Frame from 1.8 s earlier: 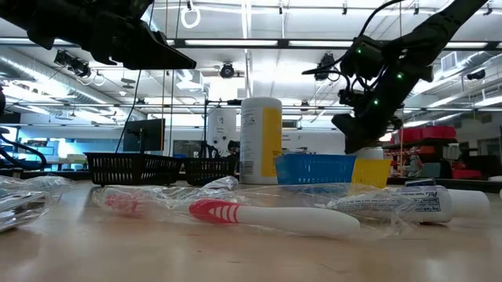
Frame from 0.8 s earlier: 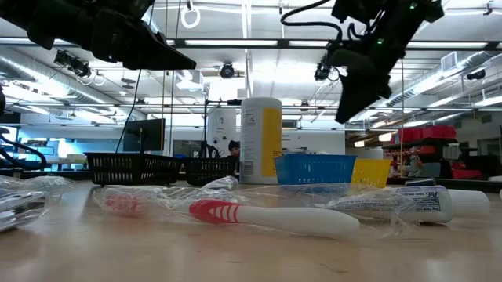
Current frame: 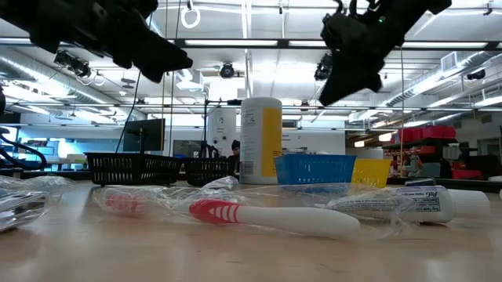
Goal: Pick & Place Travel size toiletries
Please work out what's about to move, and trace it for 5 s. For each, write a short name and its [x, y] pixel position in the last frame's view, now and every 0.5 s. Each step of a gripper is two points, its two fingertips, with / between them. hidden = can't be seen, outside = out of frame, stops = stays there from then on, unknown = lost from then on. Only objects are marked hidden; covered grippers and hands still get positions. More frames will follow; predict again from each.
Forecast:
small white capped tube: [218, 186] [218, 186] [218, 186] [209, 184] [185, 156] [143, 125] [120, 138] hidden hidden hidden hidden
robot's left gripper: [193, 66]/[188, 59] [225, 136]/[231, 130] [227, 176]/[240, 176] [208, 188]/[217, 190] [200, 162]/[205, 163] [141, 122]/[147, 123] [131, 148]/[139, 151] [145, 145]/[158, 148] [153, 142]/[164, 145] [174, 132]/[183, 136] [197, 126]/[204, 127]
robot's right gripper: [320, 101]/[323, 104] [299, 84]/[301, 86] [297, 84]/[298, 85] [291, 77]/[292, 78] [291, 77]/[292, 78] [289, 74]/[291, 76] [289, 74]/[291, 76] [293, 80]/[295, 82] [360, 129]/[365, 130] [444, 176]/[455, 177] [437, 191]/[448, 193]

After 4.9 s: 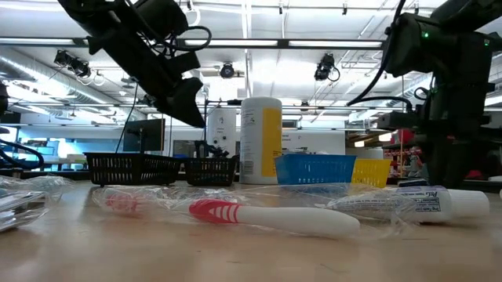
dark blue disposable razor: [416, 188] [417, 188] [418, 189] [419, 188] [418, 187] [417, 188] [417, 189] [415, 188] [411, 188] [405, 180] [371, 131]
robot's right gripper: [437, 192]/[448, 193] [415, 186]/[426, 188] [404, 184]/[414, 187] [406, 184]/[415, 187] [406, 172]/[416, 174] [413, 187]/[424, 189] [410, 186]/[421, 188] [410, 192]/[421, 194] [411, 195]/[419, 197] [410, 190]/[416, 191] [356, 122]/[359, 124]

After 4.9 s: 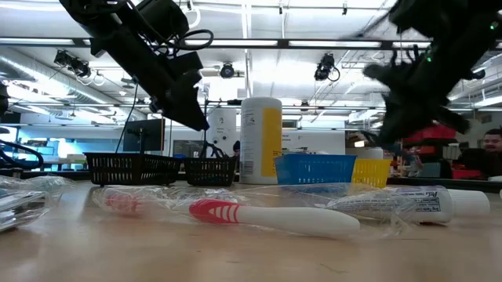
dark blue disposable razor: [387, 146] [311, 70] [272, 60] [239, 52] [233, 51] [233, 54] [228, 71] [219, 103] [209, 135] [206, 161] [206, 168]
robot's left gripper: [201, 129]/[207, 128] [223, 111]/[226, 104] [238, 79]/[239, 68] [238, 80]/[239, 70] [241, 72]/[244, 63] [242, 68]/[243, 65] [231, 90]/[232, 89] [209, 121]/[212, 120] [211, 143]/[214, 142] [209, 166]/[213, 165] [210, 164]/[217, 162]
robot's right gripper: [376, 143]/[380, 145] [305, 68]/[307, 71] [266, 56]/[267, 60] [231, 44]/[232, 47] [230, 46]/[231, 50] [230, 46]/[231, 50] [233, 79]/[235, 84] [244, 112]/[247, 114] [241, 103]/[244, 107] stops

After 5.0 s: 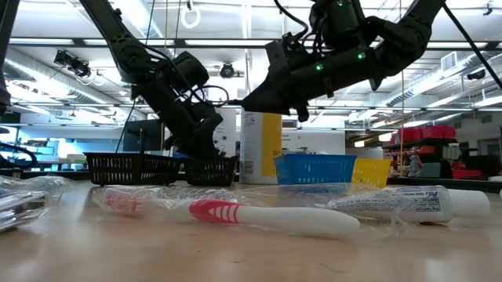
robot's left gripper: [210, 164]/[217, 162] [227, 134]/[232, 130] [230, 132]/[232, 127] [208, 127]/[199, 122] [211, 164]/[192, 164] [231, 145]/[226, 150] [236, 138]/[233, 143] stops
robot's right gripper: [241, 104]/[244, 107] [244, 115]/[247, 118] [242, 113]/[244, 116] [242, 114]/[244, 118] [244, 119]/[247, 124] [247, 111]/[247, 113] [245, 105]/[248, 107] [247, 105]/[249, 106] [246, 102]/[248, 103] [243, 98]/[249, 100] [241, 98]/[245, 103]

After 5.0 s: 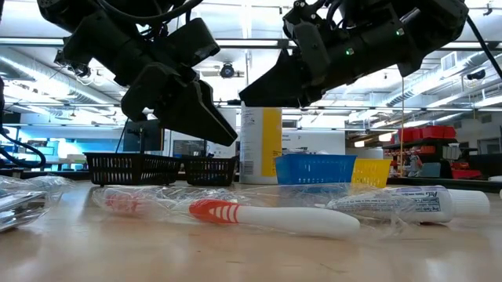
clear packet of cotton swabs: [199, 195] [199, 195] [199, 195] [199, 195] [204, 191] [216, 180] [213, 171] [232, 152] [249, 132] [255, 125] [258, 122]
robot's left gripper: [236, 138]/[233, 143] [237, 137]/[233, 142] [236, 138]/[231, 133] [212, 181]/[184, 187] [200, 210]/[182, 214] [202, 189]/[198, 191] [192, 166]/[190, 169] [214, 152]/[213, 154] [231, 135]/[230, 136] [239, 129]/[238, 130] [240, 128]/[239, 129]
robot's right gripper: [241, 98]/[245, 103] [245, 108]/[250, 114] [260, 138]/[266, 141] [259, 136]/[264, 140] [259, 135]/[264, 139] [258, 134]/[264, 138] [255, 127]/[261, 128] [250, 119]/[255, 122] [249, 118]/[254, 121] [258, 135]/[263, 134] [257, 132]/[260, 132]

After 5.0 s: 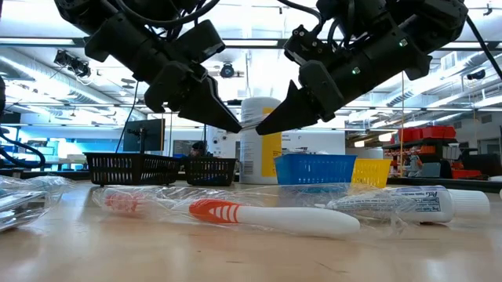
robot's left gripper: [240, 128]/[239, 129] [241, 127]/[240, 129] [240, 127]/[240, 130] [230, 119]/[236, 124] [239, 123]/[240, 128] [239, 124]/[240, 129] [239, 124]/[240, 129] [239, 124]/[240, 129] [239, 124]/[240, 129] [246, 115]/[248, 119] [192, 127]/[184, 119]
robot's right gripper: [257, 132]/[260, 132] [258, 132]/[259, 131] [259, 131]/[261, 131] [287, 139]/[292, 139] [300, 166]/[305, 166] [297, 167]/[307, 167] [263, 123]/[272, 126] [249, 105]/[258, 109] [264, 136]/[271, 136] [252, 120]/[259, 122] [252, 120]/[259, 122]

